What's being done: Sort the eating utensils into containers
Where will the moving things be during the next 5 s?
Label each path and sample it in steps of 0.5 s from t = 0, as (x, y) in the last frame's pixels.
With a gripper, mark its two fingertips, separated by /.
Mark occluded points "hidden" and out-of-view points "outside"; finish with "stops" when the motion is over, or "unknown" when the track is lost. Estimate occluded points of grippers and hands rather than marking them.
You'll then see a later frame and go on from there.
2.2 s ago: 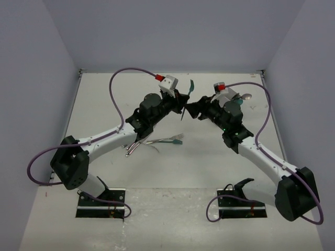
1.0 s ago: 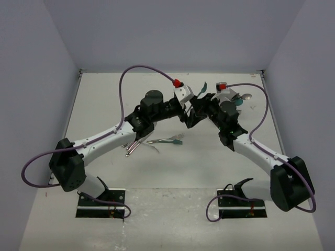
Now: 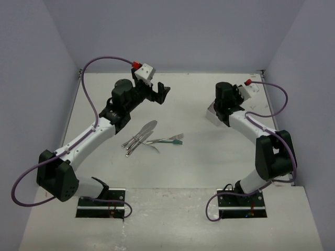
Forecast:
silver fork: (165, 139) (165, 139) (165, 139) (165, 139) (165, 139) (166, 138) (166, 138) (169, 134) (183, 113) (191, 107) (197, 104)
silver fork: (146, 144) (146, 144) (146, 144) (146, 144) (146, 144) (146, 145) (147, 149) (148, 154) stops
robot's left gripper: (153, 77)/(170, 87) (151, 77)/(168, 86) (152, 83)/(168, 94) (159, 124)/(167, 139) (156, 126)/(164, 140) (164, 130)/(168, 138) (168, 137)/(168, 137) (171, 132)/(171, 132) (185, 113)/(185, 113) (194, 106)/(194, 106) (197, 105)/(197, 105)
robot's right gripper: (238, 93)/(239, 94) (235, 97)/(238, 101) (222, 80)/(237, 92) (214, 99)/(232, 107) (215, 106)/(232, 112) (217, 109)/(234, 115) (219, 111)/(237, 118) (219, 113)/(237, 120) (197, 119)/(211, 121) (188, 115)/(200, 116) (188, 110)/(193, 110)

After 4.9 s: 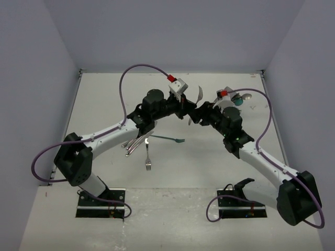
silver fork: (196, 105) (200, 103) (232, 94) (243, 90) hidden hidden hidden hidden hidden hidden hidden
teal plastic fork: (168, 139) (168, 139) (168, 139) (168, 139) (168, 139) (168, 139) (168, 139) (168, 139) (168, 139) (170, 135) (182, 117)
robot's left gripper: (197, 106)/(197, 106) (197, 99)/(201, 105) (187, 91)/(200, 106) (161, 81)/(177, 92) (156, 81)/(173, 91) (155, 82)/(172, 92) (156, 95)/(171, 107) (167, 133)/(172, 149) (165, 130)/(168, 141) (169, 137)/(169, 137) (183, 115)/(183, 115)
robot's right gripper: (188, 111)/(195, 111) (191, 107)/(191, 107) (219, 94)/(220, 94) (233, 92)/(233, 92) (232, 89)/(235, 92) (224, 87)/(234, 96) (227, 84)/(243, 95) (224, 100)/(241, 109) (227, 107)/(245, 116) (228, 108)/(245, 117) (218, 112)/(234, 119)

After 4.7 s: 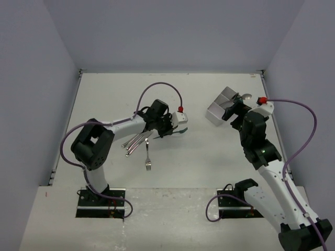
teal plastic fork: (171, 133) (187, 109) (193, 114) (194, 114) (196, 112) (206, 106) (228, 97) hidden hidden (219, 99) (219, 99)
robot's left gripper: (172, 134)/(172, 134) (187, 111)/(187, 111) (193, 115)/(193, 115) (194, 116)/(194, 116) (193, 116)/(193, 116) (186, 105)/(195, 122) (154, 94)/(168, 104) (147, 95)/(162, 105) (146, 96)/(161, 105) (145, 105)/(161, 113) (143, 146)/(160, 151)
robot's right gripper: (228, 108)/(245, 117) (208, 114)/(223, 117) (196, 112)/(206, 109) (194, 111)/(198, 109) (193, 110)/(194, 109) (205, 101)/(206, 101) (234, 91)/(234, 91) (238, 92)/(238, 92) (230, 92)/(238, 95) (232, 87)/(248, 92) (230, 95)/(248, 99)

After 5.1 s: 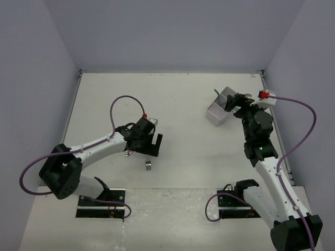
silver fork: (148, 155) (148, 154) (153, 146) (172, 125) (188, 109) (191, 107) (207, 94) hidden hidden hidden (220, 99)
robot's left gripper: (141, 150)/(158, 154) (138, 161)/(151, 163) (149, 156)/(151, 156) (172, 129)/(174, 130) (188, 117)/(189, 118) (189, 117)/(190, 118) (188, 105)/(198, 115) (153, 104)/(170, 110) (131, 113)/(149, 114) (127, 117)/(146, 117) (129, 120)/(147, 121)
robot's right gripper: (229, 95)/(247, 99) (227, 97)/(245, 101) (228, 98)/(246, 102) (212, 110)/(228, 107) (190, 118)/(199, 111) (188, 107)/(193, 104) (191, 98)/(191, 98) (229, 86)/(230, 86) (235, 95)/(236, 95) (230, 96)/(230, 95) (227, 102)/(227, 97)

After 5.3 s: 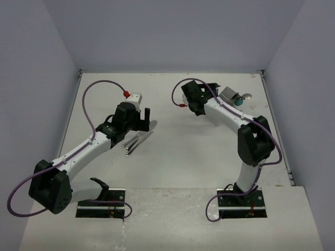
silver table knife: (139, 134) (139, 134) (138, 133) (137, 132) (140, 130) (150, 129) (152, 129) (153, 129) (154, 127) (158, 116) (173, 110)
slim silver knife: (140, 144) (140, 144) (140, 144) (141, 145) (145, 149) (146, 149) (146, 150) (146, 150) (146, 155) stops
robot's left gripper: (131, 120)/(149, 122) (120, 125)/(137, 126) (120, 132)/(137, 135) (133, 132)/(138, 133) (138, 132)/(138, 132) (144, 123)/(144, 123) (143, 126)/(151, 129) (146, 131)/(150, 133) (149, 133)/(149, 133) (152, 124)/(153, 124) (170, 115)/(170, 115)
robot's right gripper: (221, 104)/(219, 86) (203, 86)/(221, 73) (201, 88)/(220, 76) (200, 88)/(220, 76) (203, 90)/(223, 78) (189, 104)/(207, 95) (178, 113)/(194, 105) (179, 116)/(195, 108) (179, 116)/(195, 108) (177, 121)/(193, 113) (172, 110)/(185, 110)

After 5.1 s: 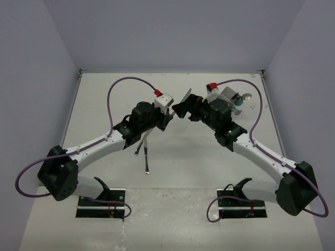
silver table knife: (176, 109) (179, 109) (185, 107) (220, 104) hidden hidden (229, 112) stops
silver table knife: (145, 137) (145, 137) (145, 137) (145, 137) (145, 137) (145, 137) (145, 137) (145, 137) (149, 134) (157, 128) (165, 123)
robot's left gripper: (172, 116)/(172, 116) (174, 117)/(174, 117) (174, 116)/(175, 117) (160, 110)/(175, 119) (135, 123)/(153, 127) (127, 141)/(145, 141) (125, 145)/(141, 145) (133, 144)/(142, 144) (144, 140)/(144, 140) (150, 138)/(151, 138) (162, 129)/(163, 129)
robot's right gripper: (173, 106)/(187, 108) (175, 107)/(184, 109) (177, 108)/(177, 108) (223, 100)/(223, 100) (232, 100)/(232, 100) (222, 103)/(229, 107) (225, 96)/(239, 106) (225, 98)/(240, 107) (228, 97)/(243, 107) (204, 104)/(219, 107) (174, 122)/(185, 124)

